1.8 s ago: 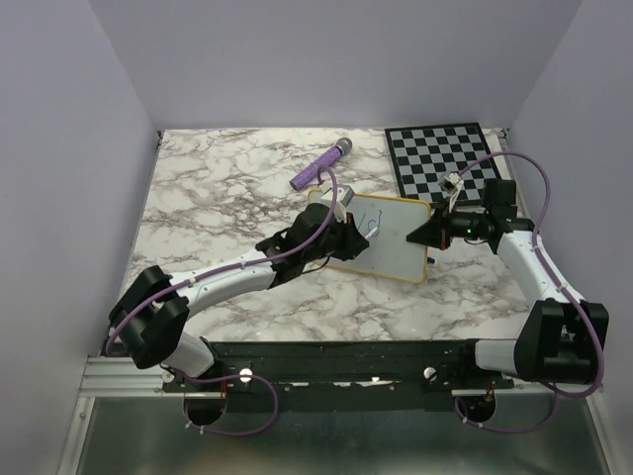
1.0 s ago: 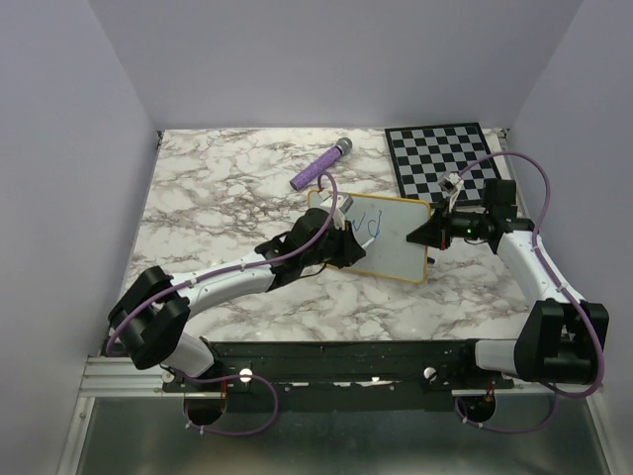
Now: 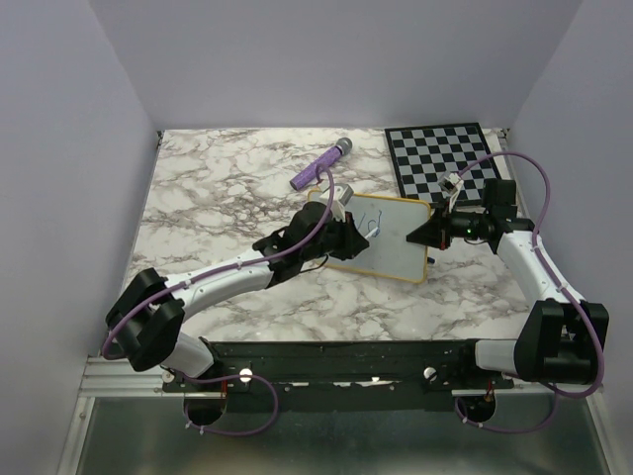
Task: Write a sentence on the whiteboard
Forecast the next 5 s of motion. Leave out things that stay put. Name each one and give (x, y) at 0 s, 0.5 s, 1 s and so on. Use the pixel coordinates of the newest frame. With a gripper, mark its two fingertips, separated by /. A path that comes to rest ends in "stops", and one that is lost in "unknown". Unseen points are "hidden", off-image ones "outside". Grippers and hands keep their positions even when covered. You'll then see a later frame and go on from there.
white marker pen: (368, 237) (370, 236) (372, 236) (373, 238) (372, 243) (371, 246) (365, 246) (356, 243) (362, 237) (372, 233) (379, 237)
robot's left gripper: (366, 242)/(368, 242) (367, 242)/(369, 242) (370, 240)/(372, 240) (370, 241)/(372, 241) (368, 248)/(369, 248) (369, 254)/(370, 254) (365, 249)/(367, 249) (352, 250)/(354, 251) (358, 247)/(360, 247) (372, 237)/(374, 237) (376, 244)/(378, 244)

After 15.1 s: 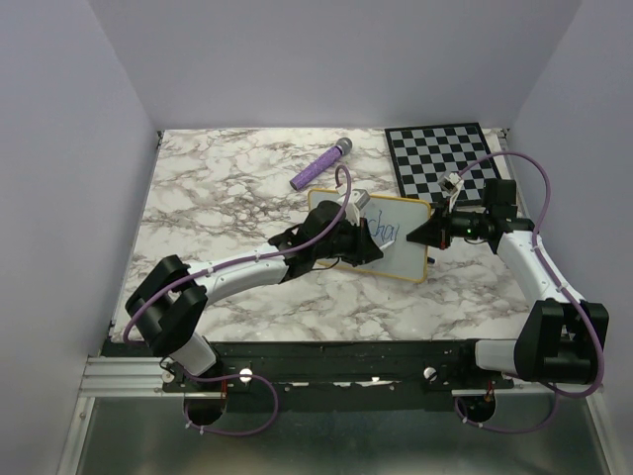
white marker pen: (384, 246) (382, 246) (383, 238) (386, 237) (389, 237) (390, 237) (390, 240) (385, 247) (382, 250) (347, 248) (319, 259)
robot's left gripper: (379, 252)/(381, 252) (378, 250)/(379, 251) (380, 244)/(381, 244) (382, 243)/(384, 243) (386, 240)/(387, 240) (386, 241)/(388, 242) (385, 245)/(387, 245) (383, 253)/(385, 254) (381, 258)/(383, 258) (346, 255)/(347, 256) (317, 265)/(318, 266)

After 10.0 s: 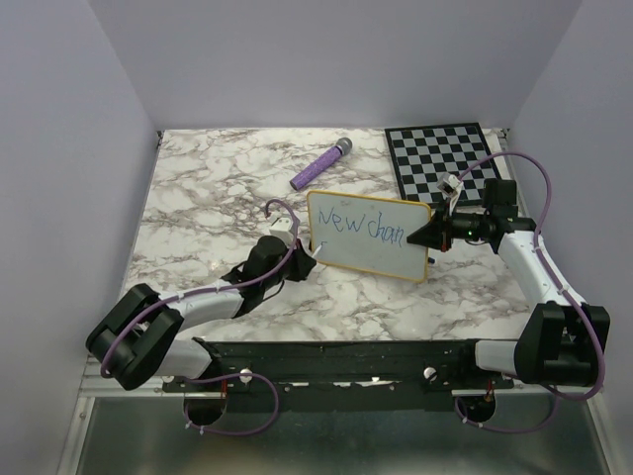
robot's left gripper: (313, 259)/(315, 260) (313, 266)/(315, 266) (318, 266)/(320, 266) (316, 259)/(318, 259) (316, 258)/(317, 258) (316, 258)/(318, 258) (317, 260)/(318, 261) (318, 260)/(320, 260) (320, 262)/(321, 262) (319, 265)/(320, 265) (320, 270)/(322, 270)

